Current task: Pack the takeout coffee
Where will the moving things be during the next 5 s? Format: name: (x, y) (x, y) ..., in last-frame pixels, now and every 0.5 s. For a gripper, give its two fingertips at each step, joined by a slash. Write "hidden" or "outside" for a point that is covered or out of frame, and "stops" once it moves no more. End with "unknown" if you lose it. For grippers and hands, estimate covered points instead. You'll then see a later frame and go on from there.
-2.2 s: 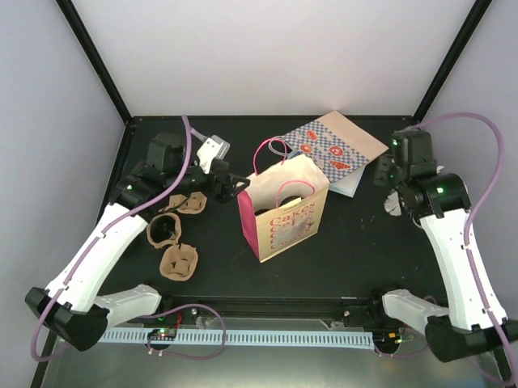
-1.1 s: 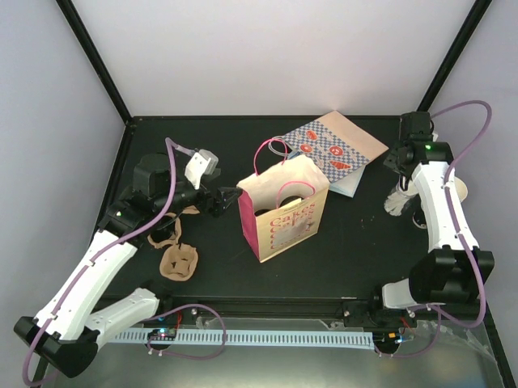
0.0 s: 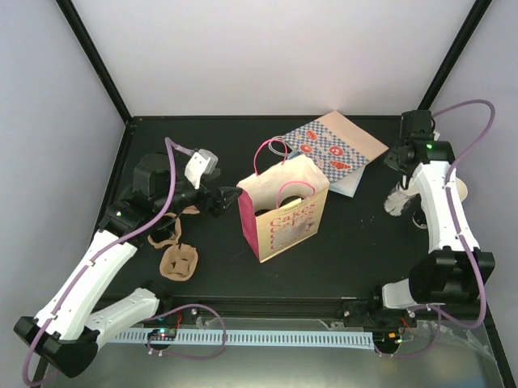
white wrapped straw: (405, 185) (408, 169) (400, 152) (351, 136) (340, 152) (314, 159) (306, 168) hidden hidden hidden hidden
robot's right gripper: (405, 164)/(405, 164) (415, 148)/(415, 148) (410, 130)/(410, 130) (371, 118)/(371, 118) (357, 130)/(357, 130) (323, 134)/(323, 134) (311, 139)/(318, 145) (356, 142)/(375, 147) (399, 159)/(416, 165) (398, 160)/(412, 163) (408, 166)/(408, 166)

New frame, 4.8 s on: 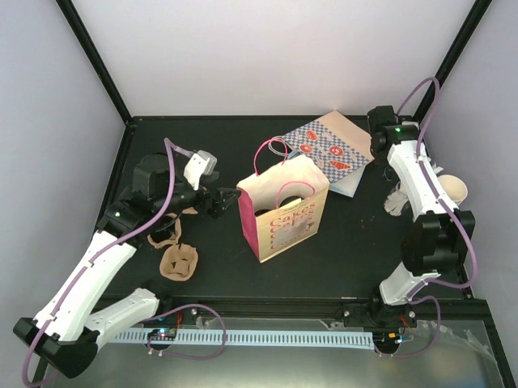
white wrapped straw: (402, 183) (403, 180) (407, 168) (370, 137) (352, 144) (335, 153) (320, 166) (305, 179) (298, 185) stops
robot's left gripper: (218, 175)/(240, 193) (218, 175)/(240, 193) (218, 174)/(240, 193) (218, 175)/(240, 193) (218, 175)/(240, 193) (218, 175)/(240, 194) (219, 176)/(241, 194) (219, 177)/(240, 194) (194, 187)/(222, 198) (182, 201)/(211, 203) (167, 191)/(199, 190)
robot's right gripper: (401, 163)/(412, 165) (411, 158)/(411, 158) (416, 141)/(416, 141) (397, 128)/(397, 128) (357, 127)/(357, 127) (366, 140)/(366, 140) (337, 151)/(347, 150) (320, 154)/(344, 150) (343, 172)/(373, 168) (340, 191)/(369, 186) (343, 193)/(370, 187)

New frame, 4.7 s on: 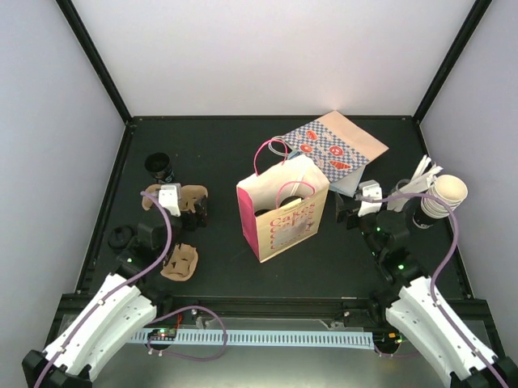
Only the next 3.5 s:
robot's left gripper: (175, 197)/(205, 197) (158, 193)/(190, 191) (152, 188)/(184, 184) (161, 178)/(192, 180) stops
robot's right gripper: (335, 193)/(364, 186) (349, 187)/(376, 184) (351, 184)/(377, 182) (351, 177)/(382, 175) stops

